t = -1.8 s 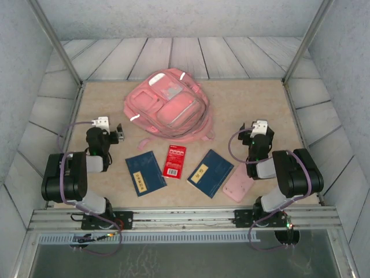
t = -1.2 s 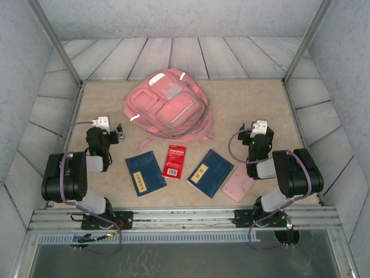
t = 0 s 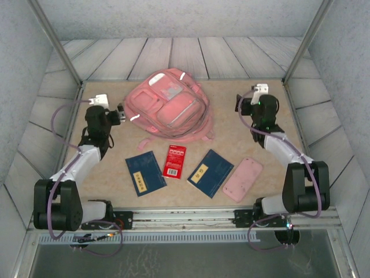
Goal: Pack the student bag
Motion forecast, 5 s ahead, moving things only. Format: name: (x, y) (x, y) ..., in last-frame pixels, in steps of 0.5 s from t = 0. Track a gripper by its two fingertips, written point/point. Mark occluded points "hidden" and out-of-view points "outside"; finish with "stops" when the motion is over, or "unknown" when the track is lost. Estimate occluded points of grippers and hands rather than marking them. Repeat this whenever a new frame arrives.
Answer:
pink backpack: (170, 107) (170, 107) (170, 107) (170, 107) (173, 110) (184, 107) (187, 108) (186, 114) (185, 119) (185, 123) (186, 123)
robot's left gripper: (101, 107)/(122, 104) (128, 121)/(145, 115) (144, 126)/(158, 120) (150, 130)/(161, 125) (156, 133)/(162, 130) (166, 125)/(169, 124) (166, 116)/(167, 116) (166, 112)/(167, 112) (156, 116)/(164, 113) (138, 143)/(150, 139) (144, 149)/(151, 145)
robot's right gripper: (239, 102)/(259, 94) (216, 106)/(228, 101) (207, 103)/(215, 101) (205, 106)/(207, 106) (208, 107)/(209, 107) (214, 105)/(214, 105) (191, 128)/(192, 127) (176, 151)/(179, 149) (178, 146)/(186, 138) (216, 127)/(230, 121) (226, 128)/(238, 125)

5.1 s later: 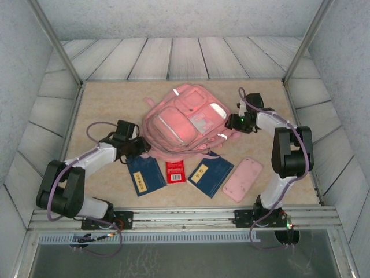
pink backpack: (186, 123) (186, 120) (191, 117) (193, 115) (192, 115) (191, 113) (188, 111) (186, 110) stops
robot's left gripper: (146, 149)/(151, 146) (147, 134)/(148, 134) (151, 117)/(151, 117) (148, 115)/(154, 113) (148, 124)/(159, 125) (175, 145)/(183, 148) (185, 142)/(193, 144) (187, 138)/(192, 139) (185, 136)/(189, 137) (186, 134)/(187, 135) (180, 137)/(181, 137)
robot's right gripper: (226, 129)/(236, 127) (227, 132)/(228, 132) (225, 141)/(227, 141) (223, 136)/(233, 135) (220, 145)/(229, 146) (218, 141)/(220, 141) (216, 134)/(217, 134) (214, 129)/(214, 129) stops

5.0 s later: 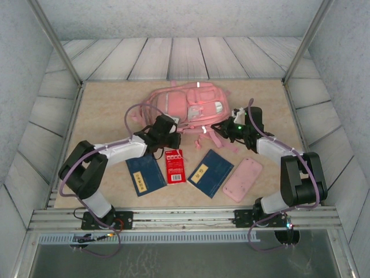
pink backpack: (184, 109) (188, 111) (189, 113) (190, 114) (196, 112) (197, 112) (195, 113) (191, 114) (185, 116) (185, 119) (187, 115)
robot's left gripper: (180, 137)/(181, 137) (172, 141)/(173, 141) (169, 144)/(169, 144) (178, 140)/(178, 140) (195, 137)/(196, 138) (200, 141)/(200, 141) (193, 141)/(194, 142) (176, 141)/(176, 141) (175, 147)/(176, 148) (186, 153)/(187, 154) (203, 145)/(204, 145)
robot's right gripper: (213, 128)/(213, 128) (224, 126)/(224, 126) (232, 119)/(232, 120) (231, 124)/(240, 125) (208, 134)/(217, 136) (209, 132)/(214, 135) (214, 131)/(214, 131) (219, 128)/(219, 128) (217, 121)/(217, 121) (225, 117)/(230, 117) (220, 128)/(229, 128)

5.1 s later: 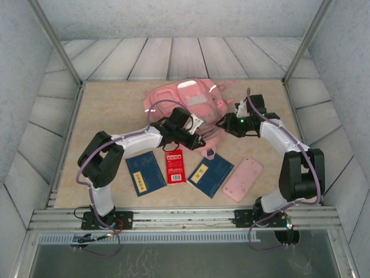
pink backpack: (187, 114) (187, 113) (185, 113) (180, 113) (175, 114) stops
robot's left gripper: (206, 144)/(206, 144) (211, 146)/(212, 146) (207, 146)/(208, 147) (179, 140)/(180, 141) (170, 144)/(170, 144) (169, 151)/(170, 151) (159, 150)/(160, 150) (157, 149)/(157, 149) (154, 149)/(159, 149) (170, 151)/(180, 155) (177, 152)/(186, 156)
robot's right gripper: (218, 128)/(226, 129) (211, 134)/(217, 135) (213, 136)/(214, 136) (216, 127)/(216, 127) (221, 120)/(221, 120) (217, 114)/(217, 114) (221, 114)/(221, 114) (220, 119)/(220, 119) (221, 117)/(227, 116) (217, 147)/(227, 145) (216, 170)/(228, 167)

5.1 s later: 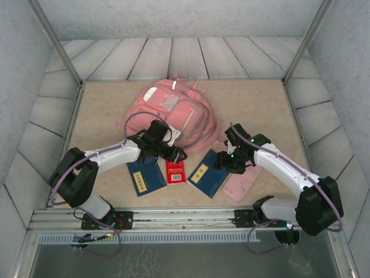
blue notebook with yellow label: (210, 173) (210, 173) (210, 173) (209, 172) (208, 170) (208, 168) (208, 166) (209, 163) (211, 159) (213, 151) (199, 148)
pink pencil case: (243, 179) (244, 178) (245, 177) (245, 176) (246, 175) stops
robot's left gripper: (179, 152)/(188, 156) (183, 153)/(191, 157) (187, 155)/(194, 159) (192, 164)/(198, 167) (194, 168)/(199, 170) (194, 167)/(198, 168) (195, 166)/(199, 167) (196, 165)/(200, 166) (199, 166)/(203, 167) (198, 164)/(205, 166) (170, 136)/(180, 141)
robot's right gripper: (215, 173)/(228, 170) (209, 190)/(222, 187) (210, 196)/(224, 191) (208, 185)/(223, 183) (207, 176)/(222, 176) (208, 174)/(221, 174) (209, 169)/(221, 170) (211, 167)/(220, 167) (212, 164)/(216, 165) (220, 150)/(221, 149) (204, 152)/(204, 151)

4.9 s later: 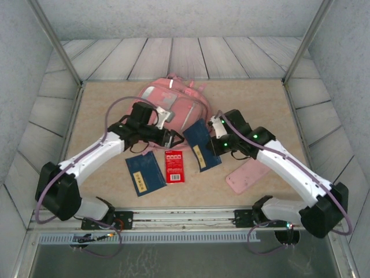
blue notebook with yellow label: (202, 145) (186, 156) (183, 157) (183, 155) (182, 151) (175, 125) (180, 116) (183, 111) (203, 102) (235, 105) (247, 114)
robot's left gripper: (175, 136)/(184, 140) (166, 136)/(173, 146) (174, 138)/(175, 150) (173, 144)/(173, 147) (171, 143)/(171, 144) (162, 122)/(162, 123) (163, 110)/(163, 111) (166, 108)/(166, 108) (164, 104)/(167, 107) (186, 114)/(191, 116) (205, 119)/(209, 121)
robot's right gripper: (208, 148)/(209, 147) (192, 157)/(192, 156) (189, 160)/(189, 158) (192, 154)/(192, 153) (196, 145)/(196, 137) (202, 135)/(210, 115) (200, 118)/(205, 108) (201, 115)/(202, 111) (211, 111)/(212, 110) (247, 110)/(249, 110) (253, 119)/(255, 118)

